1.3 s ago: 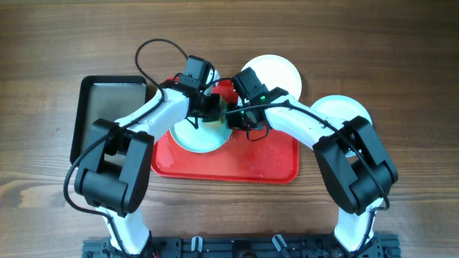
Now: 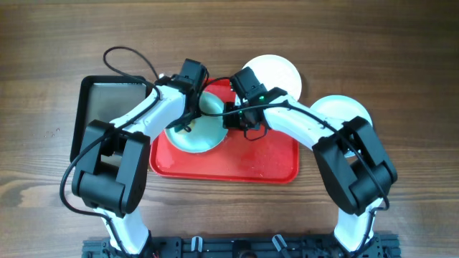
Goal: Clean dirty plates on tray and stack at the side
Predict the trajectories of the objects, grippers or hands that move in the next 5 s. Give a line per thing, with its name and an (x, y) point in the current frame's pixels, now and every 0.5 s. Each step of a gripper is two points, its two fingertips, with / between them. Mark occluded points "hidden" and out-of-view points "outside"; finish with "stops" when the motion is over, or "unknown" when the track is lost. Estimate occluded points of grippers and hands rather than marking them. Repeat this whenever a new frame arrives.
light teal plate: (196, 122) (196, 125) (196, 128) (196, 130) (195, 125) (198, 130) (198, 134) (195, 129) (194, 128) (193, 127) (193, 124)
green and yellow sponge: (184, 125) (184, 128) (183, 131) (183, 134) (195, 120) (194, 129) (199, 136) (203, 131) (204, 128) (204, 128) (188, 111)
robot's left gripper: (175, 119)/(175, 119) (204, 136)/(204, 136) (202, 107)/(202, 107) (187, 130)/(187, 130) (204, 108)/(204, 108) (173, 132)/(173, 132) (209, 130)/(209, 130) (206, 125)/(206, 125) (206, 124)/(206, 124) (206, 124)/(206, 124) (202, 109)/(202, 109)
robot's right gripper: (228, 123)/(228, 123) (232, 123)/(232, 123) (232, 121)/(232, 121) (229, 122)/(229, 122) (229, 122)/(229, 122) (230, 123)/(230, 123) (232, 122)/(233, 122) (229, 122)/(236, 122) (228, 116)/(234, 116) (226, 125)/(229, 126) (224, 125)/(224, 125)

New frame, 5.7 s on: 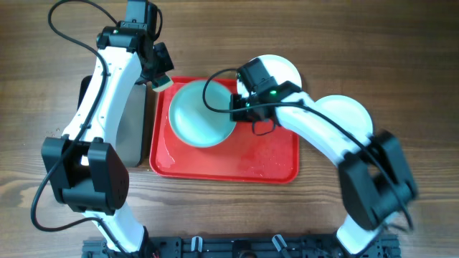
light teal plate: (202, 113) (226, 89) (226, 79) (234, 69) (218, 115) (324, 91) (337, 123) stops
white plate: (270, 86) (270, 86) (270, 86) (270, 86) (270, 86) (270, 86) (270, 86) (270, 86) (270, 86) (249, 94) (221, 106)
robot's right gripper: (237, 111)/(237, 111) (264, 84)/(264, 84) (253, 79)/(253, 79) (258, 72)/(258, 72) (247, 101)/(248, 101) (358, 92)/(358, 92) (365, 138)/(367, 139) (344, 96)/(355, 105) (289, 100)/(299, 104) (279, 112)/(283, 113) (237, 128)/(243, 128)

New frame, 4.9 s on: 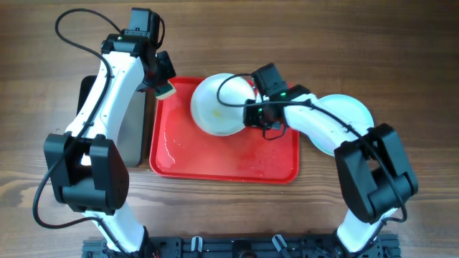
white plate: (223, 105) (211, 113) (209, 115) (211, 113) (211, 111) (210, 109) (207, 108) (201, 111) (201, 112) (201, 113) (205, 113)
green and yellow sponge: (164, 90) (164, 90) (164, 90) (164, 90) (176, 102) (189, 115) (204, 115) (197, 113) (207, 111) (197, 117) (196, 124)
robot's left gripper: (160, 79)/(160, 79) (160, 79)/(160, 79) (160, 79)/(161, 79) (160, 79)/(161, 79) (166, 79)/(166, 79) (188, 99)/(188, 99) (211, 116)/(211, 116) (190, 99)/(190, 99) (214, 125)/(214, 125) (190, 106)/(190, 106) (198, 120)/(198, 120)
robot's right gripper: (246, 122)/(249, 122) (231, 97)/(245, 94) (238, 106)/(239, 106) (236, 108)/(247, 109) (241, 105)/(241, 105) (241, 106)/(241, 106) (237, 109)/(238, 109) (231, 112)/(232, 112) (231, 114)/(232, 114) (232, 113)/(232, 114) (237, 115)/(237, 116)

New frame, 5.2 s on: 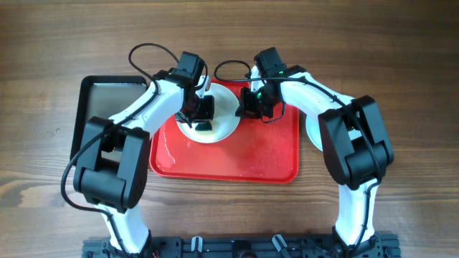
white plate: (208, 113) (207, 113) (205, 113) (204, 113) (203, 115) (201, 118) stops
green and yellow sponge: (204, 125) (202, 120) (200, 115) (200, 111) (209, 109) (197, 116) (187, 119) (195, 111) (194, 130) (218, 108) (197, 118)
robot's left gripper: (207, 118)/(208, 118) (199, 105)/(199, 105) (228, 116)/(228, 116) (184, 108)/(184, 108) (209, 122)/(209, 122) (185, 107)/(185, 107) (215, 126)/(215, 126) (197, 103)/(197, 103) (191, 125)/(191, 125) (218, 102)/(218, 102) (172, 118)/(172, 118)
robot's right gripper: (238, 115)/(238, 115) (237, 114)/(237, 115) (237, 115)/(238, 115) (233, 118)/(233, 118) (232, 119)/(232, 119) (232, 118)/(232, 118) (231, 119)/(231, 119) stops

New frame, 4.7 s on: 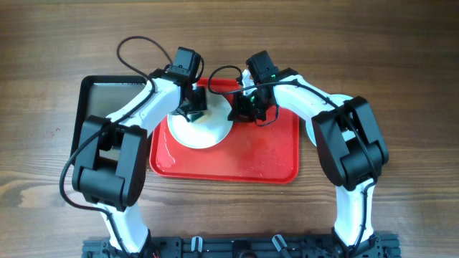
white plate: (200, 118) (202, 119) (203, 116) (203, 113) (200, 118) (201, 119) (202, 113) (201, 114) (211, 111) (230, 102) (252, 88)
green and yellow sponge: (196, 113) (197, 123) (209, 118) (223, 109) (189, 119) (204, 124) (212, 111) (184, 113) (171, 101) (170, 90) (179, 88)
robot's left gripper: (193, 108)/(193, 108) (186, 123)/(186, 123) (217, 116)/(217, 116) (222, 108)/(222, 108) (179, 114)/(179, 114) (208, 126)/(208, 126) (215, 103)/(215, 103) (176, 111)/(176, 111) (157, 90)/(157, 90) (173, 79)/(173, 79) (177, 78)/(177, 78)
robot's right gripper: (231, 119)/(231, 119) (230, 120)/(231, 120) (232, 119)/(232, 119) (233, 118)/(233, 118) (228, 120)/(229, 120) (231, 120)/(231, 120) (232, 117)/(232, 117) (230, 119)/(231, 119) (232, 119)/(232, 119) (270, 95)/(271, 95) (283, 87)/(283, 87)

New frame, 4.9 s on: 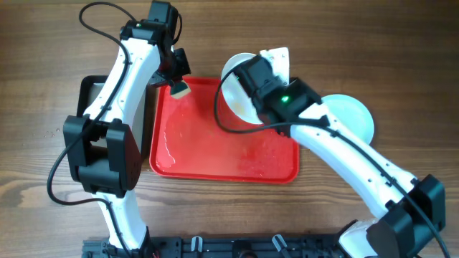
white plate: (252, 88) (252, 85) (252, 82) (257, 102) (323, 85) (348, 118) (343, 121) (339, 125) stops
green and yellow sponge: (179, 88) (179, 88) (179, 88) (180, 88) (181, 87) (181, 87) (152, 95) (124, 103) (119, 125) (116, 127) (114, 124)
robot's left gripper: (177, 78)/(177, 78) (177, 78)/(177, 78) (177, 78)/(177, 78) (178, 77)/(178, 77) (178, 77)/(178, 77) (178, 77)/(178, 76) (177, 79)/(177, 79) (119, 86)/(119, 86) (114, 122)/(114, 122) (110, 124)/(119, 118) (76, 89)/(108, 68)
robot's right gripper: (283, 87)/(283, 87) (276, 83)/(277, 82) (274, 81)/(274, 81) (252, 111)/(253, 111) (363, 100)/(364, 100) (376, 135)/(377, 136) (350, 132)/(363, 143) (282, 94)/(313, 100) (264, 103)/(295, 108) stops

